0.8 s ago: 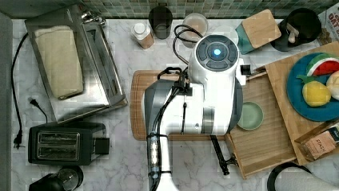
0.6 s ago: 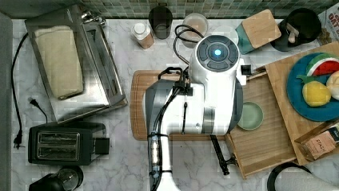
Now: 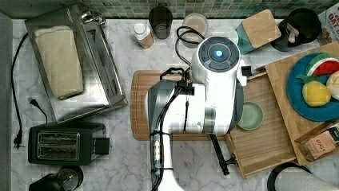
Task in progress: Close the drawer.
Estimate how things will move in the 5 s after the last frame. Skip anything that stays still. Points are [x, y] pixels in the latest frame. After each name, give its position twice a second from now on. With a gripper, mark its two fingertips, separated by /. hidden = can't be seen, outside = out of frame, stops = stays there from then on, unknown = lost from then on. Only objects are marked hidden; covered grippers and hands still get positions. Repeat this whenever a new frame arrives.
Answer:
wooden drawer with black handle: [254, 125] [254, 125] [254, 125] [254, 125] [254, 125] [254, 125] [254, 125] [254, 125] [256, 123] [264, 121] [282, 115]
small green bowl: [249, 116] [249, 116] [249, 116] [249, 116] [249, 116] [249, 116] [249, 116] [249, 116] [251, 115] [259, 112] [266, 110]
gripper: [204, 92]/[200, 88] [196, 92]/[192, 90] [180, 113]/[176, 113] [175, 125]/[171, 127] [180, 125]/[176, 128] [186, 134]/[182, 136] [199, 136]/[195, 138] [210, 136]/[206, 138] [214, 136]/[210, 138] [220, 133]/[216, 136] [238, 126]/[234, 128]

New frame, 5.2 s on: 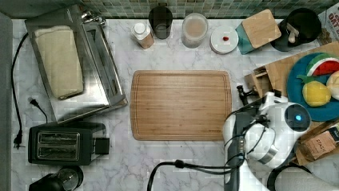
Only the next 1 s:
wooden drawer with black handle: [293, 111] [306, 107] [307, 107]
gripper: [252, 123]/[248, 125] [264, 118]/[260, 119] [265, 117]/[261, 119]

